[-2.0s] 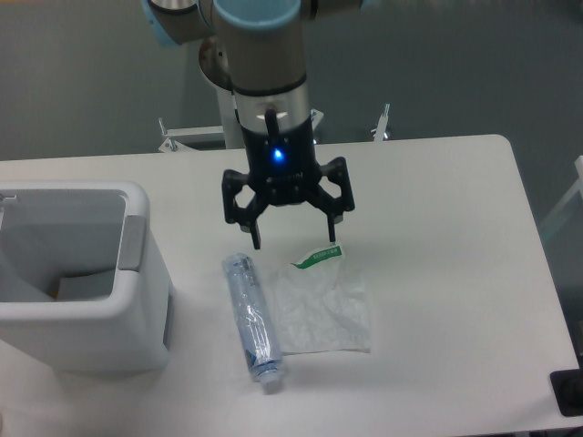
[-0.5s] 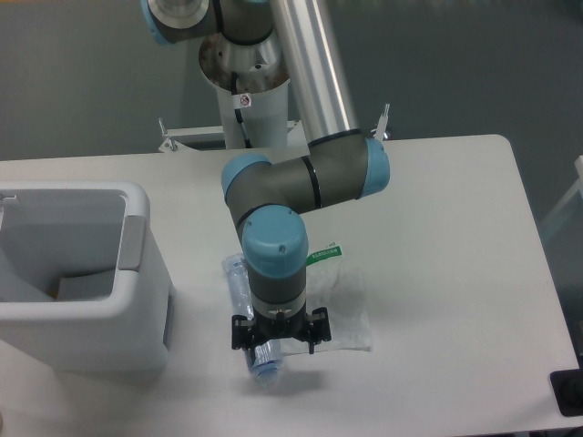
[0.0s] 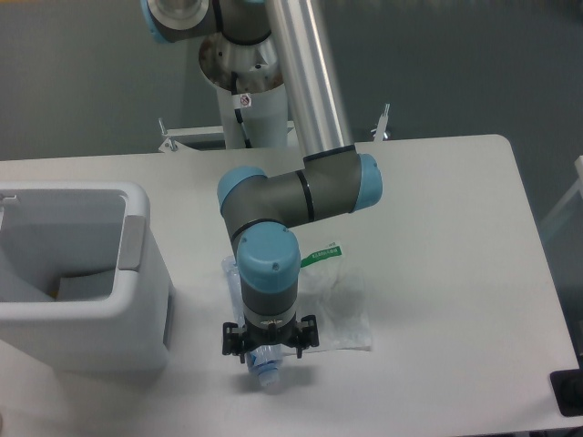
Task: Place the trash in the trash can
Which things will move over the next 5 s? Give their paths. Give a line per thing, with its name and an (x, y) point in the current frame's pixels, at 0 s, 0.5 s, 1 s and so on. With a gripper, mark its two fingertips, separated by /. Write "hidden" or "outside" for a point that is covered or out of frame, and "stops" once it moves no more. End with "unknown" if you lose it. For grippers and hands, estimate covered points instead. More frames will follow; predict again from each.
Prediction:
clear plastic bottle: (252, 320) (252, 320) (252, 320) (252, 320) (251, 322) (250, 322) (259, 327) (288, 344) (320, 330) (270, 290) (136, 268)
gripper: (297, 353)/(245, 358) (291, 357)/(240, 362) (292, 359)/(242, 365) (288, 359)/(245, 365) (280, 359)/(242, 363) (277, 359)/(242, 363) (279, 361)/(243, 365) (320, 390)/(277, 397) (378, 367)/(322, 380) (313, 310)/(248, 322) (137, 299)/(65, 301)

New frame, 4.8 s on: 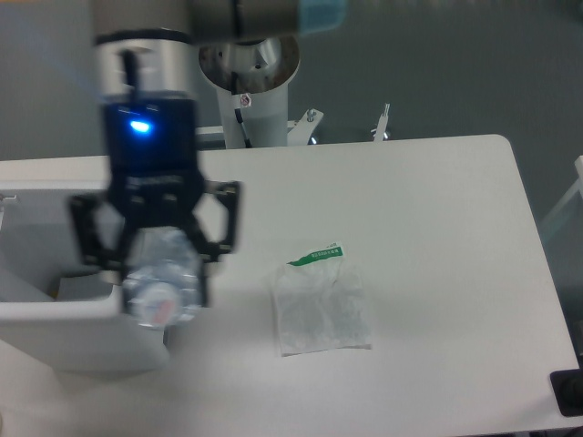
clear plastic bottle: (166, 269) (77, 265) (56, 278) (96, 296) (102, 294) stops
gripper: (199, 307)/(129, 312) (57, 295)/outside (44, 310)/outside (120, 285)/(35, 284) (365, 264)/(304, 283) (401, 277)/(351, 295) (397, 271)/(349, 286) (401, 272)/(355, 287) (387, 289)/(342, 301) (387, 308)/(341, 318) (380, 309)/(334, 317)

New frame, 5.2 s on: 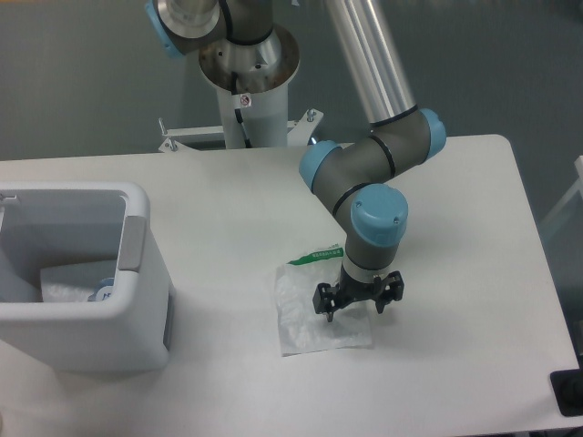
plastic bag with green strip: (322, 303) (318, 302) (313, 299) (307, 294) (303, 288) (306, 276) (267, 257) (145, 224) (58, 207) (45, 221) (58, 242)
gripper: (376, 309)/(331, 317) (369, 311)/(330, 318) (356, 315)/(339, 318) (339, 314)/(339, 314) (339, 301)/(339, 301) (336, 278)/(336, 278) (307, 214)/(307, 214) (128, 175)/(128, 175) (1, 175)/(1, 175) (9, 197)/(9, 197) (18, 235)/(18, 235)

